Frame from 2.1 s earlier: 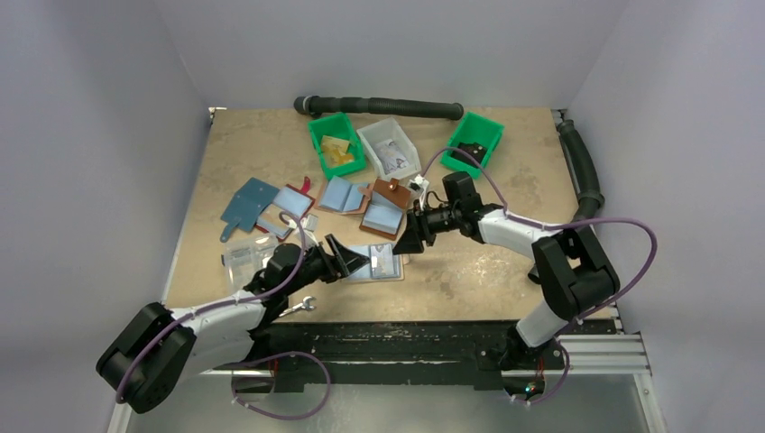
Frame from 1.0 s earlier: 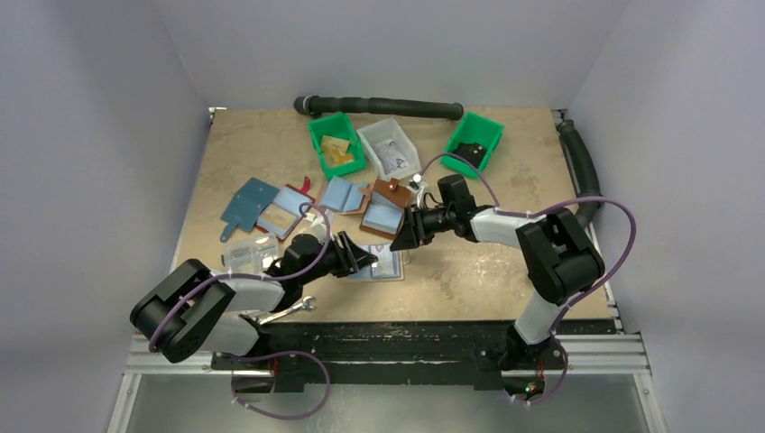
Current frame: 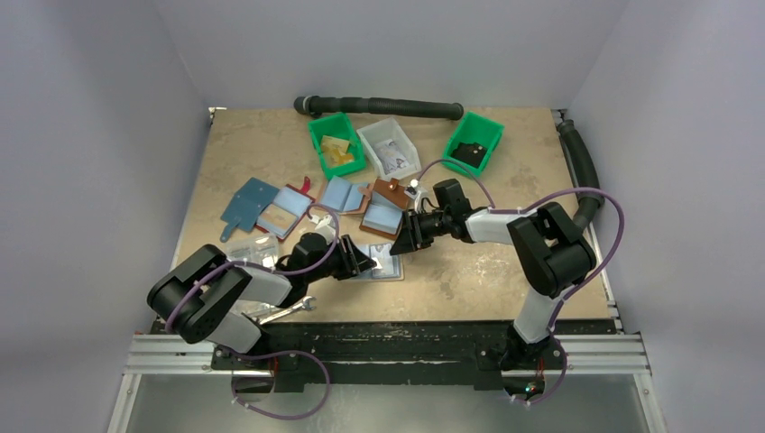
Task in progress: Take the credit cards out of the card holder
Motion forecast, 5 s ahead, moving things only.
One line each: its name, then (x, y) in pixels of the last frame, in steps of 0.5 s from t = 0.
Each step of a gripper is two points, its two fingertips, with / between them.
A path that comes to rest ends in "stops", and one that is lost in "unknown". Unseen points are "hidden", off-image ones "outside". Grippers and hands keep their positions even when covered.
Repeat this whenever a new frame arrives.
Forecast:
robot's right gripper: (390, 253)/(394, 252) (389, 254)/(394, 253) (388, 256)/(391, 255) (388, 250)/(393, 249) (386, 256)/(388, 256) (384, 260)/(384, 260) stops

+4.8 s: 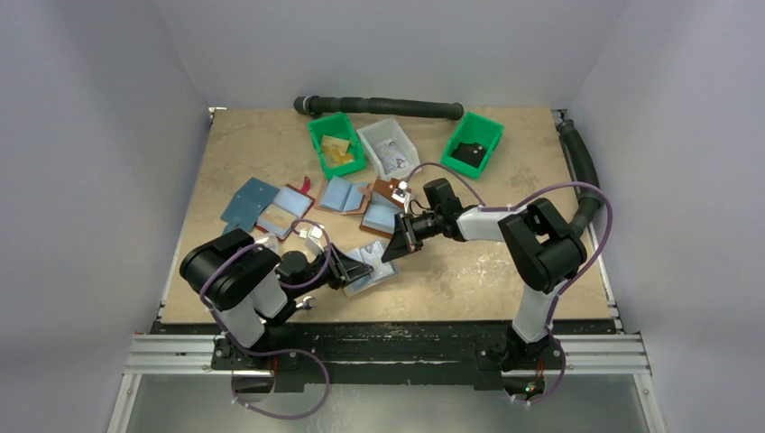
silver credit card: (378, 261) (377, 261) (374, 261) (369, 257) (369, 263) (377, 269) (388, 274) (394, 278) (392, 279) (387, 276) (382, 274)
robot's left gripper: (370, 270)/(372, 268) (371, 270)/(371, 270) (365, 270)/(365, 270) (365, 266)/(365, 266) (361, 272)/(361, 272) (370, 276)/(370, 276) (377, 285)/(377, 285) (382, 286)/(382, 286) (380, 285)/(380, 285) (373, 277)/(373, 277) (369, 274)/(369, 274)
robot's right gripper: (382, 261)/(382, 261) (381, 261)/(382, 261) (378, 262)/(382, 260) (381, 259)/(387, 256) (385, 260)/(387, 256) (403, 257)/(402, 239) (410, 264)/(406, 242) (407, 272)/(402, 256) (405, 274)/(404, 270) (404, 270)/(403, 266) (403, 268)/(403, 264)

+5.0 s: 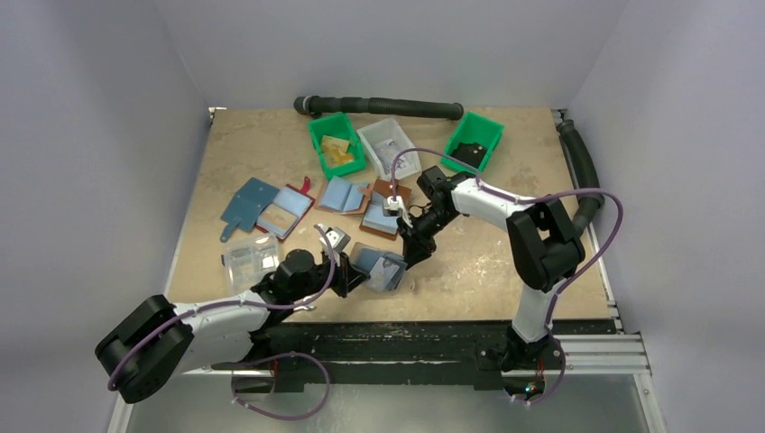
silver credit card: (381, 274) (374, 277) (366, 282) stops
robot's left gripper: (369, 274)/(369, 274) (362, 271)/(362, 271) (361, 272)/(361, 272) (351, 274)/(360, 276) (349, 274)/(363, 276) (352, 273)/(365, 275) (351, 272)/(365, 274) (352, 274)/(364, 272) (343, 291)/(354, 282) (349, 299)/(358, 286) (353, 289)/(359, 278)
robot's right gripper: (403, 268)/(403, 264) (404, 266)/(404, 262) (414, 259)/(417, 246) (415, 253)/(416, 239) (386, 264)/(386, 264) (368, 271)/(368, 271) stops

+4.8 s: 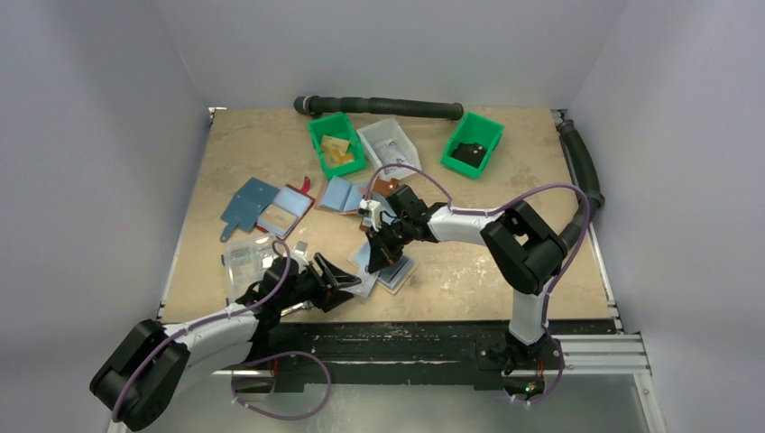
silver credit card: (363, 282) (363, 280) (363, 277) (363, 276) (364, 274) (363, 278) (362, 282) (362, 285) (360, 279) (364, 261) (372, 228)
robot's left gripper: (352, 294)/(359, 280) (353, 284)/(357, 275) (350, 281)/(353, 277) (347, 281)/(354, 274) (344, 283)/(351, 281) (346, 273)/(346, 273) (350, 268)/(351, 268) (354, 266)/(354, 266) (350, 270)/(350, 270) (320, 249)/(338, 245) (316, 252)/(341, 247)
robot's right gripper: (369, 271)/(369, 271) (367, 273)/(367, 273) (368, 275)/(368, 275) (369, 278)/(369, 278) (372, 272)/(372, 272) (375, 293)/(366, 273) (371, 297)/(360, 279) (368, 285)/(360, 274) (361, 280)/(361, 280) (366, 270)/(366, 270) (401, 194)/(401, 194)

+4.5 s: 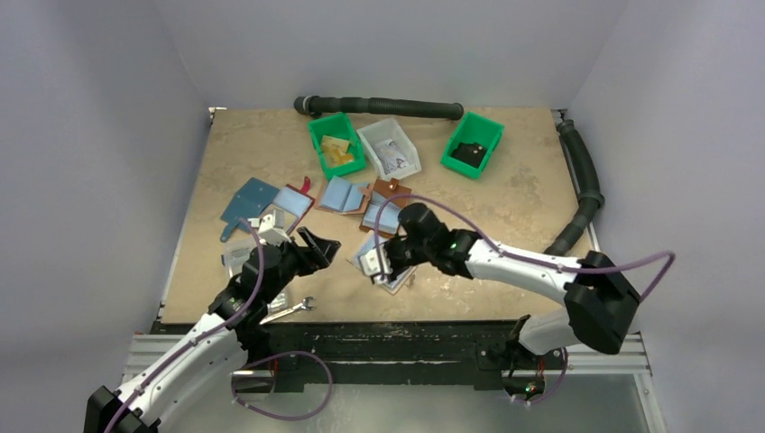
silver credit card: (365, 260) (372, 225) (380, 191) (388, 156) stops
robot's left gripper: (318, 248)/(338, 243) (316, 252)/(341, 247) (314, 240)/(343, 237) (305, 239)/(335, 235) (303, 232)/(333, 228) (306, 217)/(335, 216) (277, 180)/(313, 180) (272, 183)/(309, 184) (269, 189)/(305, 190) (271, 198)/(306, 198) (273, 200)/(307, 200)
robot's right gripper: (368, 263)/(368, 263) (408, 188)/(408, 188) (404, 140)/(404, 140) (396, 143)/(397, 142) (376, 163)/(382, 157) (447, 183)/(465, 153) (499, 160)/(534, 138) (508, 159)/(546, 145) (508, 168)/(546, 154) (505, 178)/(543, 165) (508, 175)/(547, 164)

